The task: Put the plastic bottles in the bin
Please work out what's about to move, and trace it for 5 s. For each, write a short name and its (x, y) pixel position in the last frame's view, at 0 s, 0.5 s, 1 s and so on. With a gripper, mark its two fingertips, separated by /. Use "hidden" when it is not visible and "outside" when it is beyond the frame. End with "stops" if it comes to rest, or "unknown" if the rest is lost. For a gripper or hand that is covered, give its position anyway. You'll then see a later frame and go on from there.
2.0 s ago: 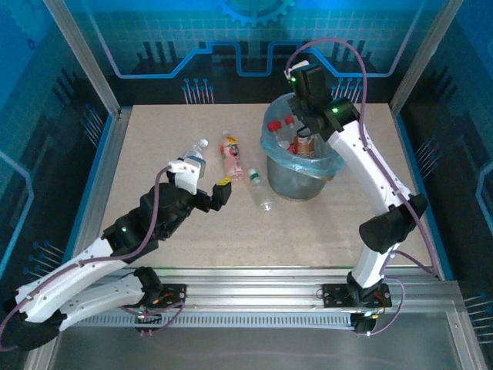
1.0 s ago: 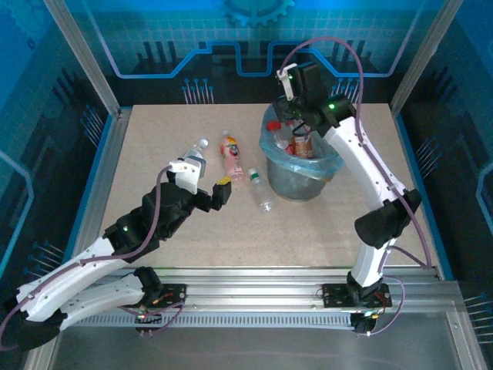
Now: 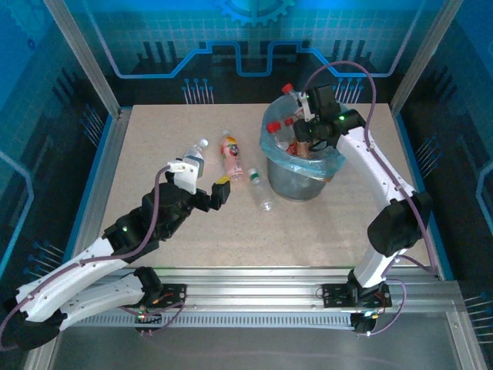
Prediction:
clear bottle with white cap and red-white label: (190, 163) (190, 163) (190, 163) (190, 163) (190, 163) (190, 163) (190, 163) (191, 164) (191, 165) (192, 161) (211, 137)
cola bottle with red cap and red label: (306, 114) (303, 119) (301, 124) (298, 129) stops
robot's left gripper: (194, 165)/(225, 176) (169, 170)/(201, 168) (175, 174)/(206, 171) (176, 174)/(207, 171) (175, 174)/(205, 171) (173, 167)/(202, 162) (170, 166)/(196, 161) (173, 176)/(196, 174) (176, 179)/(197, 177) (177, 177)/(193, 175) (200, 157)/(215, 161)
robot's right gripper: (301, 131)/(313, 128) (306, 110)/(325, 106) (281, 110)/(301, 103) (281, 129)/(297, 122) (284, 127)/(297, 122) (286, 118)/(306, 112) (295, 116)/(321, 108) (298, 119)/(324, 111) (294, 122)/(320, 113) (291, 123)/(317, 114) (278, 125)/(300, 114)

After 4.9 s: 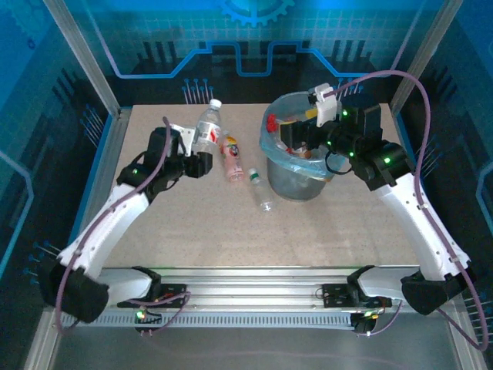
clear bottle with white cap and red-white label: (206, 136) (240, 144) (251, 144) (265, 141) (286, 134) (305, 127) (309, 133) (314, 138) (318, 140) (322, 142) (328, 145)
grey bin with blue liner: (300, 146) (300, 146) (300, 146) (301, 147) (301, 147) (302, 147) (303, 151) (304, 152) (306, 153) (308, 154) (311, 155)
cola bottle with red cap and red label: (298, 129) (298, 129) (298, 129) (298, 130) (299, 131) (300, 132) (299, 138) (300, 141) (303, 141) (306, 141) (310, 141)
robot's left gripper: (194, 155)/(209, 158) (225, 164)/(236, 174) (233, 168)/(244, 180) (227, 159)/(246, 179) (214, 155)/(236, 172) (214, 155)/(237, 171) (213, 156)/(236, 172) (212, 158)/(236, 174) stops
robot's right gripper: (283, 125)/(306, 115) (262, 127)/(280, 114) (252, 125)/(259, 118) (267, 110)/(271, 107) (317, 75)/(328, 72) (296, 82)/(304, 77) (292, 100)/(299, 94) (296, 109)/(303, 105) (293, 108)/(313, 99) (292, 94)/(300, 90) (308, 106)/(312, 104)

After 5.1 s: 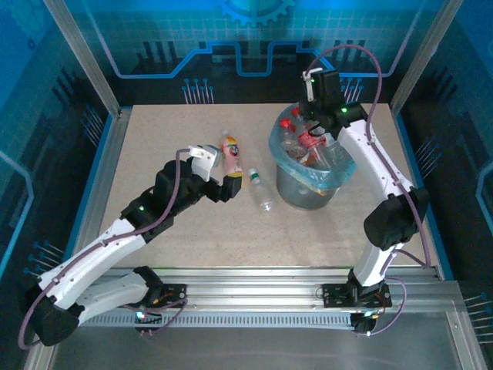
pink juice bottle: (231, 157) (231, 157) (231, 157) (232, 147) (233, 138) (233, 128) (257, 158) (268, 170) (272, 173) (308, 149) (339, 129)
robot's left gripper: (215, 160)/(240, 173) (203, 163)/(229, 162) (220, 159)/(243, 156) (221, 173)/(240, 170) (216, 168)/(231, 165) (227, 146)/(243, 154) (255, 168)/(266, 184) (264, 178)/(272, 196) (264, 180)/(272, 199) (236, 159)/(257, 189) (229, 153)/(254, 178)
robot's right gripper: (308, 104)/(315, 103) (301, 102)/(325, 97) (301, 117)/(327, 110) (299, 123)/(325, 115) (298, 123)/(324, 116) (289, 131)/(314, 116) (275, 142)/(290, 118) (274, 150)/(282, 128) (275, 145)/(276, 141) (306, 115)/(313, 110) (330, 98)/(341, 95)

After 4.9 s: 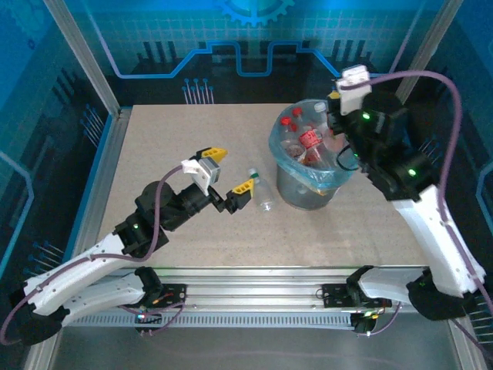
pink juice bottle: (339, 128) (336, 134) (333, 140) stops
clear bottle with green label: (260, 190) (260, 190) (260, 190) (260, 190) (260, 190) (260, 190) (261, 190) (262, 189) (256, 184) (249, 178) (245, 148)
clear bottle with red cap and torn label: (292, 143) (292, 140) (291, 137) (291, 135) stops
robot's left gripper: (227, 153)/(252, 179) (230, 155)/(255, 179) (227, 153)/(253, 177) (228, 153)/(254, 176) (228, 154)/(255, 176) (227, 154)/(255, 173) (235, 172)/(263, 176) (245, 196)/(270, 194) (246, 199)/(263, 196) (237, 194)/(253, 192) (230, 159)/(246, 164)
robot's right gripper: (338, 94)/(349, 91) (331, 118)/(340, 115) (337, 107)/(346, 106) (316, 118)/(338, 114) (328, 113)/(347, 109) (329, 114)/(349, 112) (335, 112)/(365, 110) (334, 120)/(364, 117) (331, 121)/(361, 118) (320, 121)/(350, 117) (288, 122)/(312, 111)

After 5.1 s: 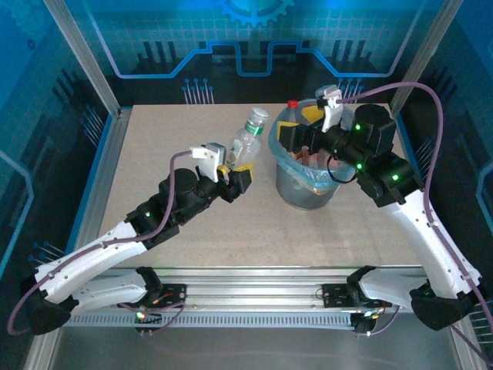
clear bottle with green label: (244, 144) (261, 135) (278, 127) (295, 118) (314, 136) (316, 143) (314, 148) stops
robot's left gripper: (234, 159)/(250, 166) (245, 158)/(261, 167) (243, 156)/(260, 164) (231, 150)/(257, 161) (226, 152)/(253, 162) (225, 152)/(253, 162) (224, 153)/(253, 162) (200, 150)/(231, 153) (142, 168)/(171, 160) (133, 187)/(161, 179) (151, 180)/(178, 178)
robot's right gripper: (280, 124)/(303, 112) (255, 138)/(272, 123) (245, 144)/(256, 135) (280, 120)/(299, 111) (311, 131)/(333, 123) (309, 137)/(333, 128) (307, 144)/(319, 139) (324, 134)/(348, 129) (390, 153)/(414, 165) (360, 181)/(381, 190) (344, 182)/(366, 188)

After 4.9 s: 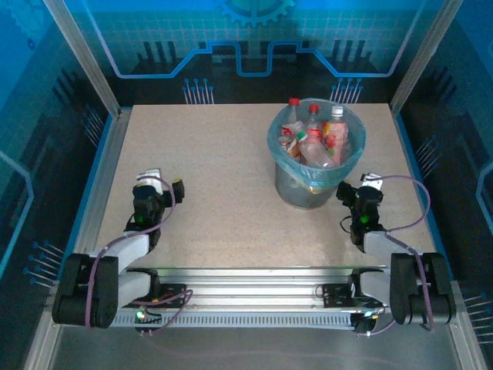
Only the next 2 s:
pink juice bottle: (334, 137) (325, 135) (317, 131) (310, 127) (305, 125)
clear bottle with green label: (313, 151) (299, 145) (292, 142) (286, 138) (281, 136)
grey bin with blue liner: (313, 153) (303, 149) (297, 146) (291, 143) (287, 141)
cola bottle with red cap and red label: (312, 136) (303, 132) (297, 129) (290, 125) (286, 123)
clear bottle with red cap and torn label: (291, 129) (283, 125) (276, 122) (269, 119) (265, 117)
robot's left gripper: (148, 183)/(175, 180) (159, 175)/(185, 176) (165, 175)/(189, 177) (162, 171)/(187, 171) (162, 172)/(187, 172)
robot's right gripper: (347, 182)/(369, 189) (335, 180)/(358, 181) (328, 176)/(353, 175) (321, 171)/(347, 169) (318, 173)/(344, 169)

